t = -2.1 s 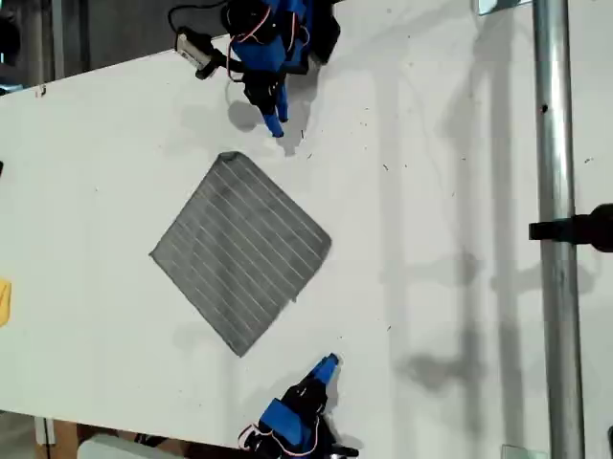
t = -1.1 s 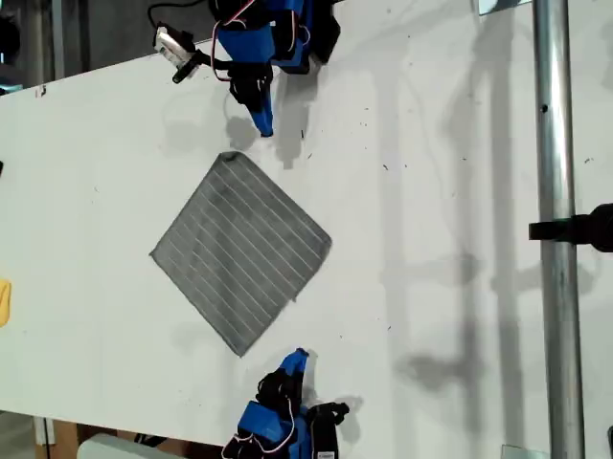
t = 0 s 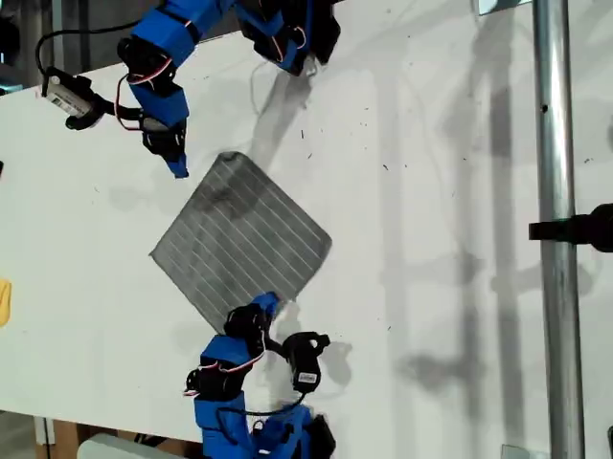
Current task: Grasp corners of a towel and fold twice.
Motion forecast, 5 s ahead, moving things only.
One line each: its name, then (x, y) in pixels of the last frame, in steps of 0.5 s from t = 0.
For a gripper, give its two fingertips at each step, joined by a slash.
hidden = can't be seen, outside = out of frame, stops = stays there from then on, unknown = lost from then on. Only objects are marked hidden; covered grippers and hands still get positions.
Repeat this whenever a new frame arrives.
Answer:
gray striped towel: (240, 251) (240, 251) (240, 251) (240, 251) (240, 251) (249, 254) (270, 260) stops
robot's left gripper: (273, 294)/(273, 294) (278, 267)/(278, 267) (281, 266)/(281, 266) (282, 265)/(282, 265) (283, 269)/(283, 269) (291, 283)/(291, 283) (307, 310)/(307, 310) (282, 317)/(282, 317) (269, 349)/(269, 349) (270, 354)/(270, 354) (272, 353)/(272, 353)
robot's right gripper: (179, 175)/(179, 175) (171, 192)/(171, 192) (195, 203)/(195, 203) (206, 199)/(206, 199) (217, 195)/(217, 195) (243, 192)/(243, 192) (272, 191)/(272, 191) (218, 159)/(218, 158) (223, 132)/(223, 131) (250, 141)/(227, 122) (279, 166)/(253, 152)

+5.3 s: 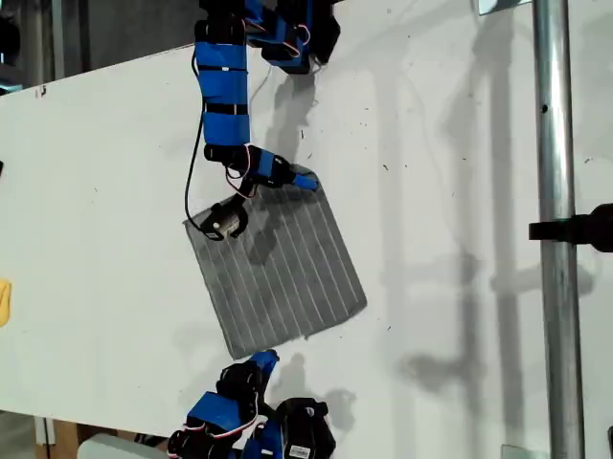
gray striped towel: (274, 261) (273, 261) (273, 260) (273, 260) (273, 260) (273, 260) (272, 260) (275, 257) (293, 252) (300, 261) (270, 266)
robot's left gripper: (273, 353)/(273, 353) (274, 353)/(274, 353) (276, 353)/(276, 352) (280, 324)/(280, 324) (291, 302)/(301, 279) (330, 301)/(340, 276) (342, 300)/(348, 283) (342, 296)/(343, 296) (362, 302)/(363, 302) (341, 319)/(341, 319) (264, 335)/(264, 334)
robot's right gripper: (285, 174)/(261, 162) (286, 172)/(264, 159) (287, 177)/(286, 176) (289, 178)/(288, 178) (289, 178)/(288, 178) (289, 178)/(288, 178) (289, 178)/(288, 178) (289, 179)/(289, 178) (318, 172)/(317, 172) (295, 184)/(295, 183) (221, 206)/(221, 206)

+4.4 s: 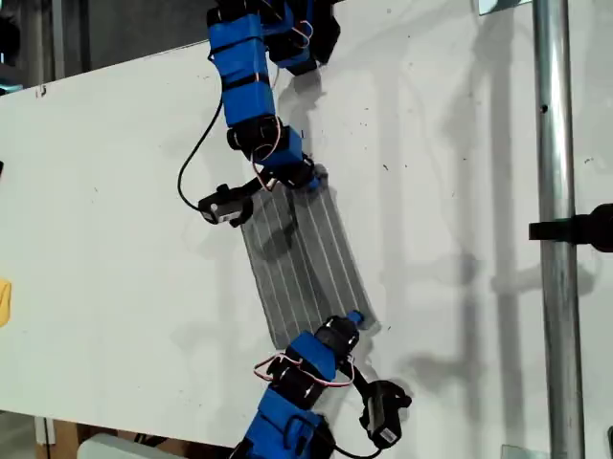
gray striped towel: (306, 260) (276, 265) (250, 269) (258, 267) (261, 265) stops
robot's left gripper: (358, 317)/(359, 317) (276, 331)/(277, 330) (254, 342)/(254, 341) (274, 345)/(276, 339) (272, 354)/(273, 345) (259, 356)/(256, 343) (273, 356)/(270, 353) (322, 353)/(322, 353) (338, 359)/(338, 359) stops
robot's right gripper: (311, 181)/(310, 180) (232, 201)/(232, 200) (207, 211)/(207, 210) (234, 198)/(234, 197) (254, 199)/(253, 198) (235, 184)/(226, 164) (244, 128)/(247, 103) (261, 121)/(268, 92) (242, 156)/(248, 127) (247, 196)/(255, 167) (258, 212)/(258, 211)

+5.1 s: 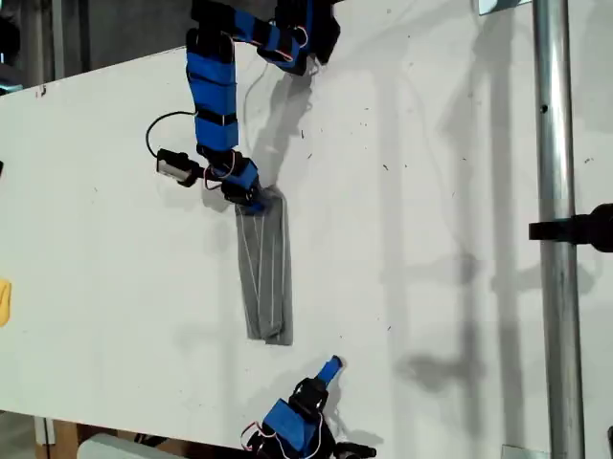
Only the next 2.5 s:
gray striped towel: (264, 265) (270, 248) (275, 232) (279, 219) stops
robot's left gripper: (337, 361)/(337, 361) (337, 361)/(337, 361) (335, 360)/(335, 360) (333, 361)/(333, 359) (325, 361)/(325, 357) (318, 357)/(321, 356)
robot's right gripper: (259, 205)/(259, 204) (238, 125)/(239, 124) (261, 224)/(261, 224) (245, 240)/(246, 217) (220, 159)/(221, 157) (286, 123)/(287, 120)

